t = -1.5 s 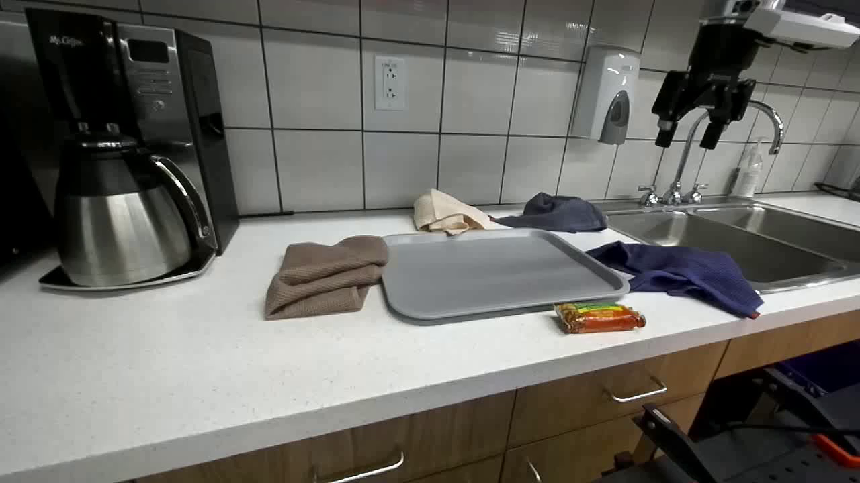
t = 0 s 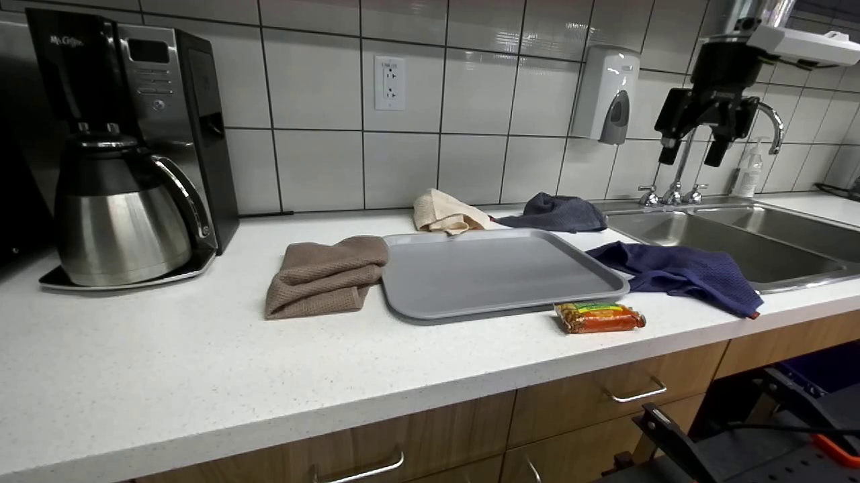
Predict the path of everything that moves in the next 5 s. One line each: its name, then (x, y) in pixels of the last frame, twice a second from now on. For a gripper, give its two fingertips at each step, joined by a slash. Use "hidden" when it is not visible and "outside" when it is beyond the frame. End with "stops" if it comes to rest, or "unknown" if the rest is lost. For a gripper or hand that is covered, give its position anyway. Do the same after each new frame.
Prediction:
navy blue towel: (680, 274) (680, 274) (680, 274) (680, 274) (680, 274) (680, 274) (679, 274) (679, 274) (678, 270) (676, 244) (673, 217)
gripper: (709, 165)/(669, 164) (715, 176)/(674, 176) (722, 199)/(680, 200) (725, 220)/(682, 220) (725, 236)/(682, 236) (723, 257)/(681, 258) (711, 267)/(671, 269) (702, 271)/(667, 274) (686, 274)/(673, 276) (682, 258)/(674, 259) (683, 211)/(675, 211)

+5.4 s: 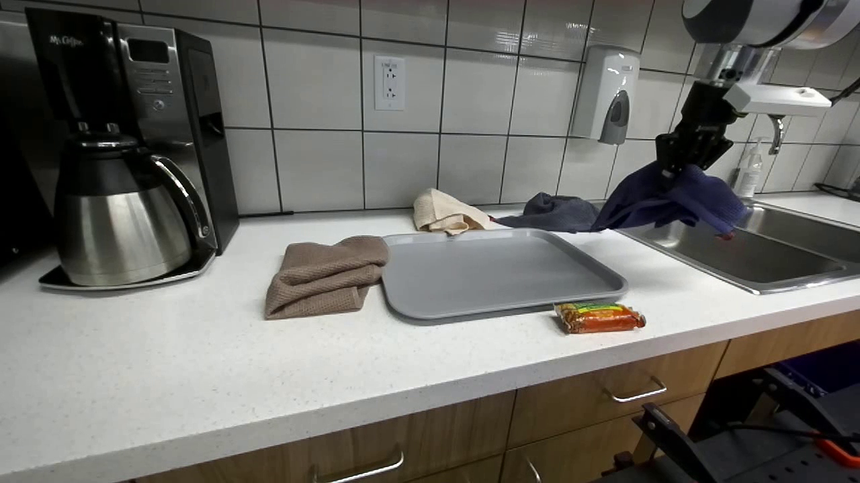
navy blue towel: (669, 200) (644, 208) (618, 216) (597, 229) (587, 245) (579, 256) stops
gripper: (675, 191)/(667, 191) (648, 190)/(641, 190) (622, 205)/(615, 205) (600, 220)/(593, 221) (588, 236)/(581, 238) (590, 240)/(573, 243) (598, 226)/(562, 232) (602, 203)/(565, 208) (623, 187)/(585, 191) stops

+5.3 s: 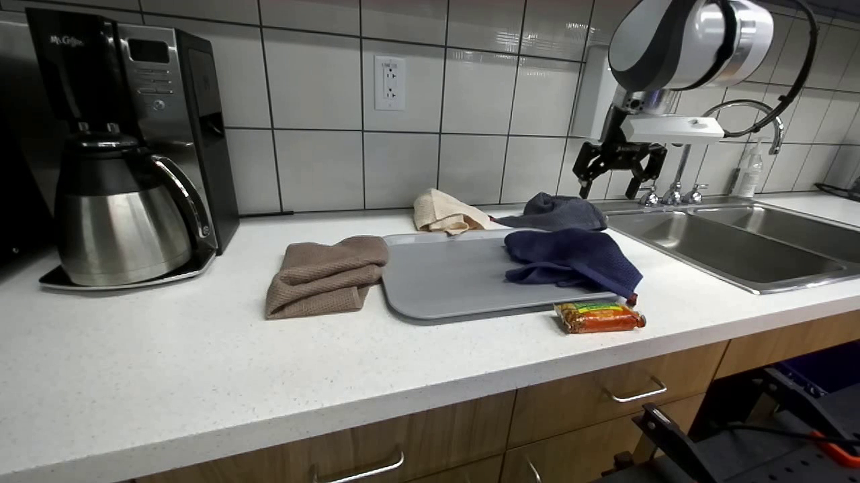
gripper: (627, 197)/(585, 198) (622, 200)/(579, 197) (620, 199)/(579, 193) (603, 199)/(565, 191) (588, 203)/(552, 193) (580, 208)/(547, 198) (583, 215)/(549, 206) (582, 221)/(550, 212) (572, 222)/(556, 217) (566, 220)/(563, 219) (569, 213)/(565, 212)

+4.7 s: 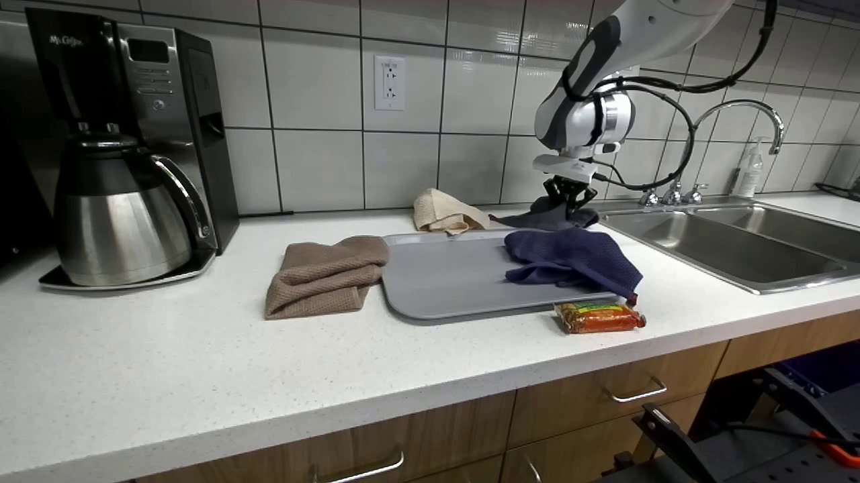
dark grey towel: (552, 216) (557, 211) (565, 197) (568, 189) (570, 183) (568, 180) (558, 187) (548, 206) (541, 226) (538, 234) (539, 235)
gripper: (567, 219)/(564, 218) (570, 207)/(566, 206) (576, 191)/(572, 189) (580, 182)/(577, 181) (582, 176)/(579, 175) (581, 169)/(577, 168) (569, 173)/(565, 172) (561, 191)/(557, 190) (552, 210)/(548, 210) (544, 222)/(540, 222) (553, 222)/(533, 223)

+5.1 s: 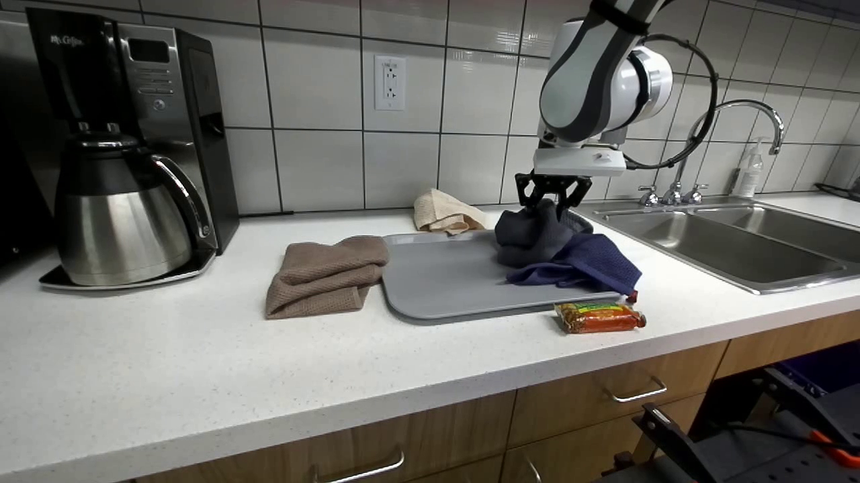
gripper: (555, 221)/(532, 221) (567, 208)/(525, 208) (567, 203)/(525, 203) (570, 208)/(528, 209) (558, 221)/(535, 222) (542, 212)/(540, 212) (534, 200)/(532, 200) (523, 207)/(521, 208) (531, 213)/(520, 215) (549, 200)/(514, 205) (556, 195)/(515, 201)

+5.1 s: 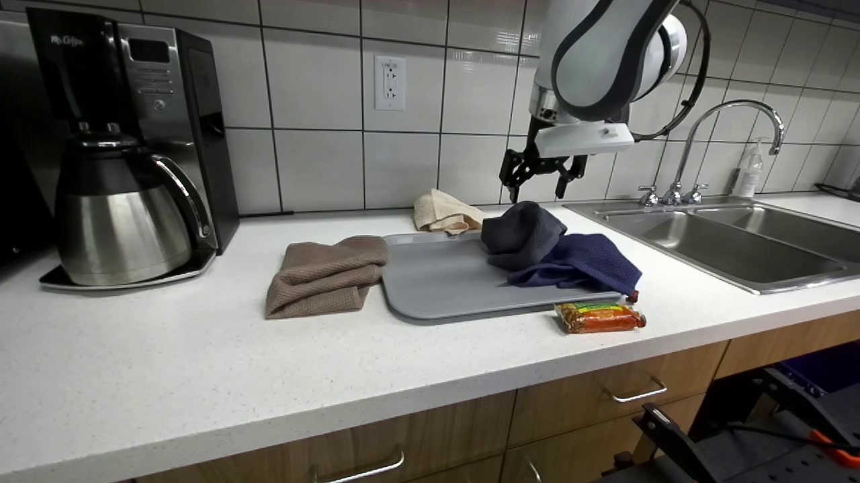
gripper: (556, 195)/(515, 202) (556, 195)/(515, 202) (556, 196)/(515, 202) (551, 194)/(510, 201) (538, 188)/(498, 195) (517, 189)/(479, 195) (499, 191)/(463, 196) (482, 194)/(447, 199) (473, 196)/(440, 201) (465, 205)/(433, 211) (460, 211)/(428, 218)

